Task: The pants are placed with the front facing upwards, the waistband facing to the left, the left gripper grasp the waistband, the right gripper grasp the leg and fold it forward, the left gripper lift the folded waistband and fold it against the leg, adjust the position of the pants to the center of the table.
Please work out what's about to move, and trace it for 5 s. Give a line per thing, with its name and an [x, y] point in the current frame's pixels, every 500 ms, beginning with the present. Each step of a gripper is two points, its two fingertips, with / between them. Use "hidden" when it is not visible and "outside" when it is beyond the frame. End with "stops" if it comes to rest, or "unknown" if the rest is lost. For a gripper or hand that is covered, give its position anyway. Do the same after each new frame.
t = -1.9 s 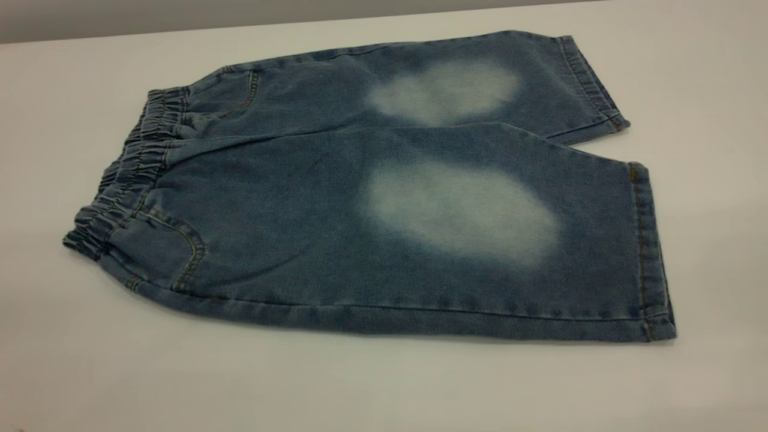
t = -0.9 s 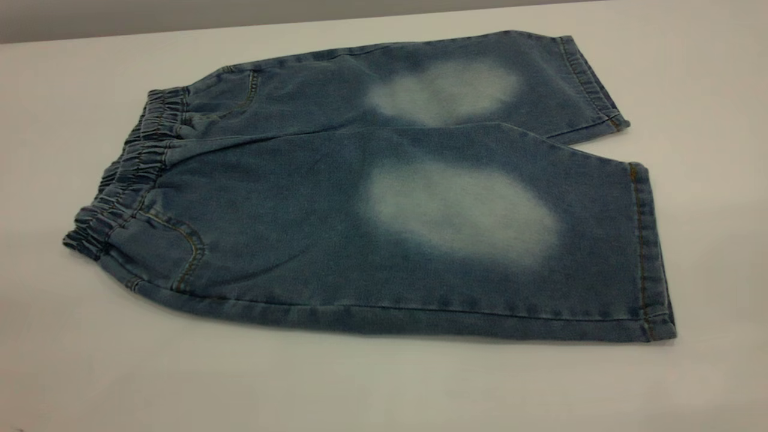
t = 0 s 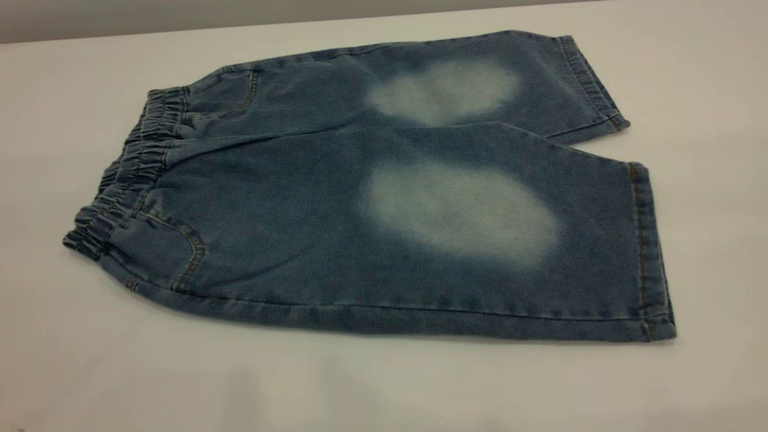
left gripper: outside outside outside [63, 208]/[0, 221] [25, 219]/[0, 232] [25, 220]/[0, 233] outside outside [71, 189]/[26, 210] [98, 229]/[56, 246] [96, 235]/[55, 252]

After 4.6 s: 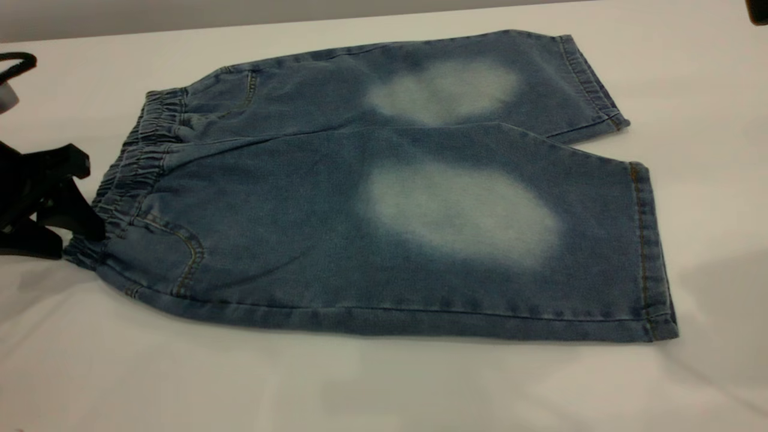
left gripper: [101, 234]/[60, 251] [96, 235]/[54, 252] [87, 235]/[62, 248] [85, 221]/[81, 228] [102, 184]/[99, 193] [106, 179]/[103, 187] stops
right gripper: [751, 18]/[767, 35] [751, 19]/[767, 36] [751, 21]/[767, 38] [751, 22]/[767, 39] [739, 51]/[765, 70] [700, 145]/[757, 172] [662, 229]/[730, 256] [629, 299]/[691, 321] [620, 321]/[679, 339] [606, 317]/[666, 336] [595, 305]/[658, 324]

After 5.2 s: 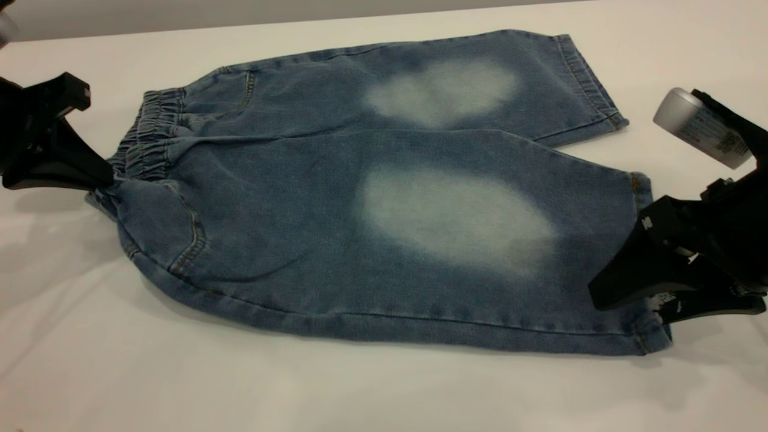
blue denim pants: [388, 198] [388, 199] [389, 200] [391, 180] [392, 160] [395, 126] [385, 94] [374, 76] [373, 67] [371, 63] [370, 72]
left gripper: [112, 176]/[108, 185] [114, 176]/[110, 184] [116, 175]/[113, 184] [128, 149]/[124, 158] [139, 122]/[136, 133] [142, 44]/[138, 55] [130, 0]/[125, 2] outside [144, 0]/[139, 0] [152, 0]/[147, 0] [159, 9]/[152, 18]
right gripper: [593, 298]/[658, 316] [603, 311]/[638, 325] [613, 324]/[618, 334] [616, 212]/[621, 224] [619, 101]/[624, 114] [598, 34]/[602, 46] [575, 11]/[578, 20] outside outside outside outside

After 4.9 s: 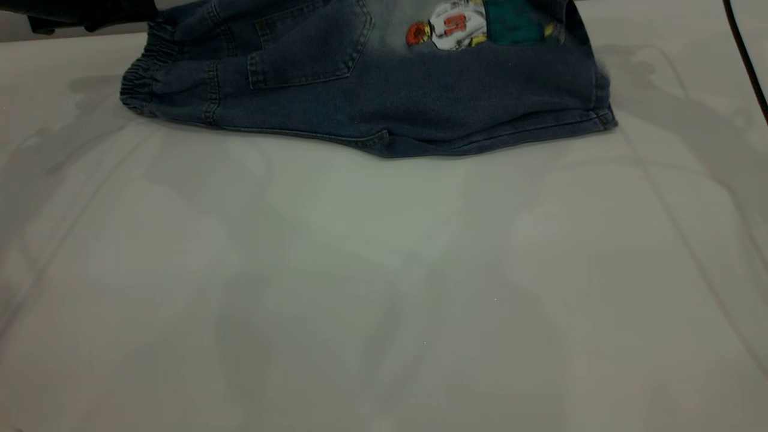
blue denim pants: [370, 70] [370, 79] [370, 79] [382, 79] [394, 79] [398, 77] [403, 76] [409, 77] [413, 78] [414, 78] [421, 77]
left gripper: [160, 8]/[156, 17] [158, 11]/[139, 23] [157, 13]/[114, 35] [176, 36]/[152, 51] [194, 59]/[190, 67] [198, 27]/[194, 34] [207, 3]/[203, 10] [226, 6]/[223, 13] [241, 9]/[237, 16] [247, 9]/[244, 17] [260, 8]/[257, 16]
right gripper: outside outside outside outside outside outside outside outside [393, 50]/[443, 36] [395, 83]/[436, 49] [396, 97]/[438, 63]

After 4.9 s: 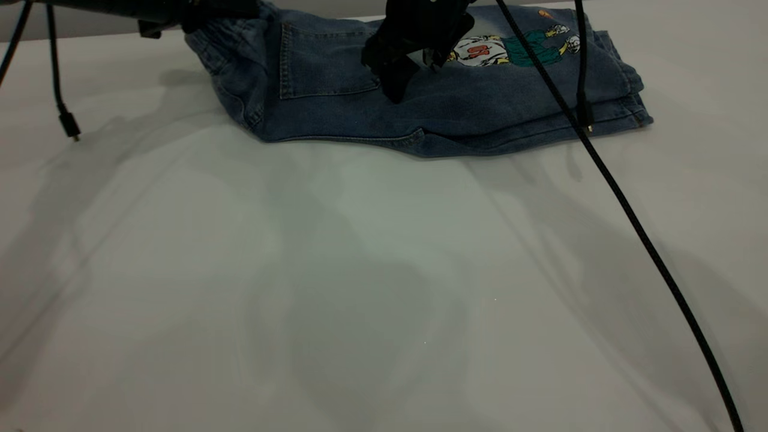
blue denim pants: [418, 78] [431, 75] [444, 72] [452, 71] [456, 70] [482, 66] [498, 72] [504, 74] [511, 76] [520, 78] [523, 76]
right gripper: [395, 100]/[437, 65] [399, 88]/[441, 57] [402, 77]/[444, 49] [452, 63]/[496, 38] [541, 53]/[591, 30] [535, 73]/[590, 49] [554, 34]/[607, 18] outside outside outside outside

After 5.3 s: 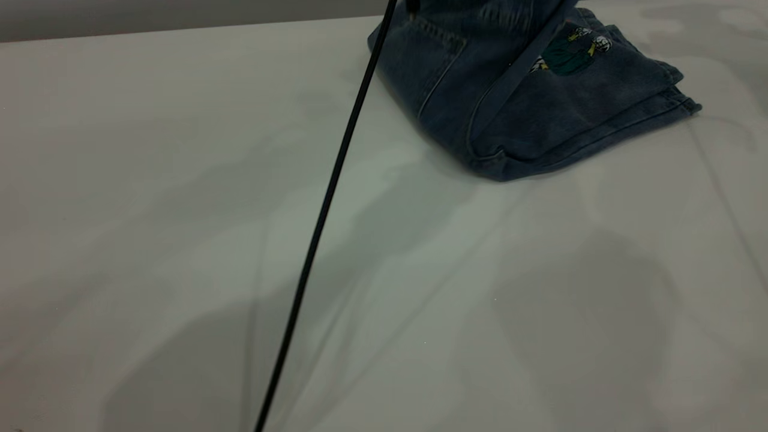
blue denim pants: [524, 74] [554, 68] [560, 70] [563, 72] stops
left gripper: outside outside outside outside outside outside outside outside outside [576, 0]/[565, 22] [582, 29]/[568, 57]

